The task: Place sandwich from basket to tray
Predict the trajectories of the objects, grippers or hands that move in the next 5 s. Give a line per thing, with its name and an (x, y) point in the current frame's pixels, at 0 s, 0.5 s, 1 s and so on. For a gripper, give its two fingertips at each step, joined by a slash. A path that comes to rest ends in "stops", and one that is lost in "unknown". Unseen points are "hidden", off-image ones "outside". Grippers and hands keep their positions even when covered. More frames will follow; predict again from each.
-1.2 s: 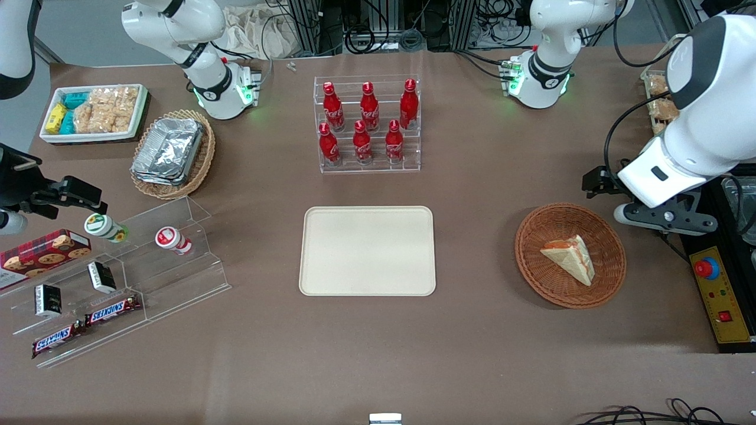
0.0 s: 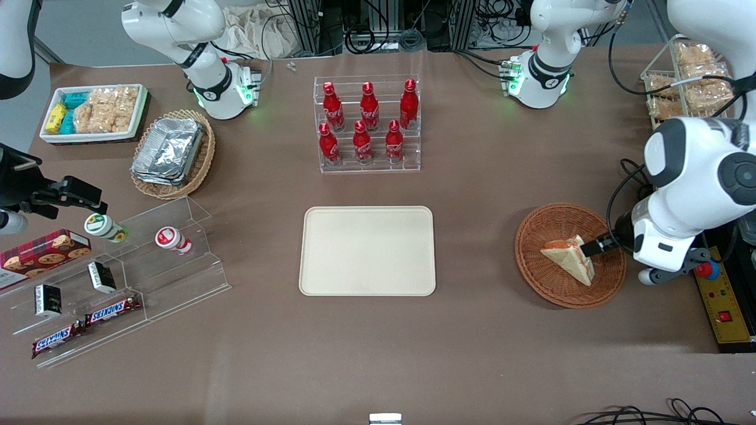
triangular sandwich: (571, 257) (571, 257) (571, 257) (571, 257) (570, 259) (573, 258) (568, 239) (524, 216) (464, 216) hidden hidden
gripper: (588, 256)/(621, 241) (576, 272)/(597, 248) (573, 273)/(592, 248) (569, 269)/(588, 245) (568, 267)/(578, 254) (573, 266)/(580, 257) (576, 243)/(582, 237) (528, 219)/(536, 215) (458, 216)/(466, 214) (430, 234)/(437, 233) (414, 246)/(421, 245)

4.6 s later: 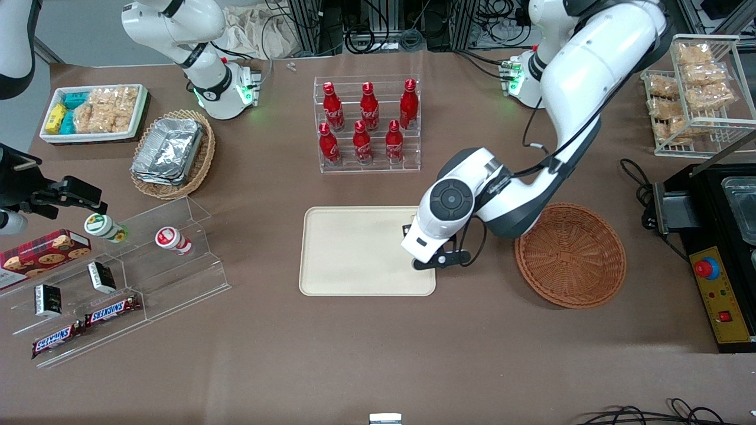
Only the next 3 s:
gripper: (424, 237)/(431, 236) (414, 247)/(420, 247) (405, 252)/(425, 249) (416, 262)/(451, 255) (463, 255)/(501, 241) (535, 246)/(575, 231) (608, 199)/(653, 193)

